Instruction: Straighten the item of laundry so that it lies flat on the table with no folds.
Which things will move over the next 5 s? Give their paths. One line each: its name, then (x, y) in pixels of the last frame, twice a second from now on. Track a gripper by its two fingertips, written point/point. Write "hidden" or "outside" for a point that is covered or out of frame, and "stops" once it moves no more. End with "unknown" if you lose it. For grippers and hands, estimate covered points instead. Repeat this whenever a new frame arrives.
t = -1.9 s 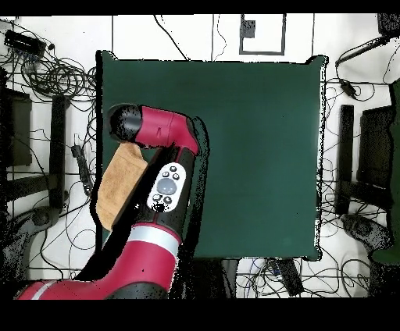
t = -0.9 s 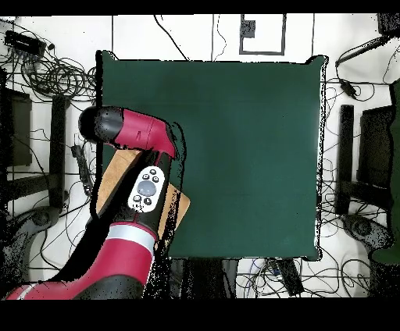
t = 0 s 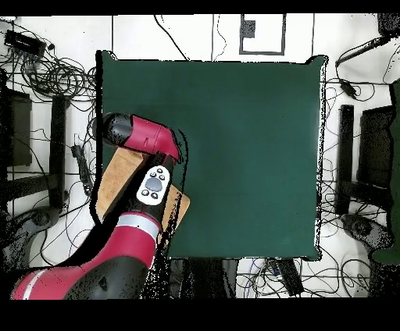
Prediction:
gripper: (141, 129)/(139, 141) (131, 131)/(130, 142) (123, 136)/(122, 147) (125, 135)/(124, 148) (128, 128)/(128, 141) (120, 128)/(119, 141) (120, 125)/(119, 138) (123, 125)/(122, 138) (133, 137)/(132, 150) (178, 139)/(176, 154) (203, 129)/(200, 143)

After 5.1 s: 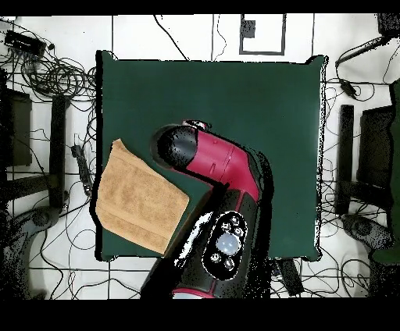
gripper: (203, 133)/(200, 147) (193, 161)/(190, 174) (188, 172)/(185, 184) (192, 162)/(189, 174) (180, 166)/(177, 177) (170, 176)/(169, 188) (168, 177)/(167, 189) (173, 178)/(172, 190) (168, 174)/(166, 186) (167, 175)/(164, 186) (165, 180)/(165, 180)

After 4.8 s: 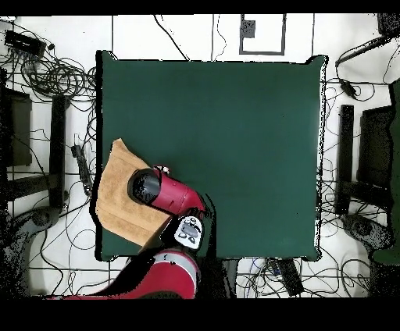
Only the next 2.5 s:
tan towel: (139, 200) (138, 198) (141, 195) (161, 190) (194, 185) (208, 182)
gripper: (167, 176)/(164, 186) (166, 180)/(166, 180) (169, 179)/(169, 179) (188, 180)/(188, 180) (225, 181)/(225, 181) (250, 179)/(250, 180)

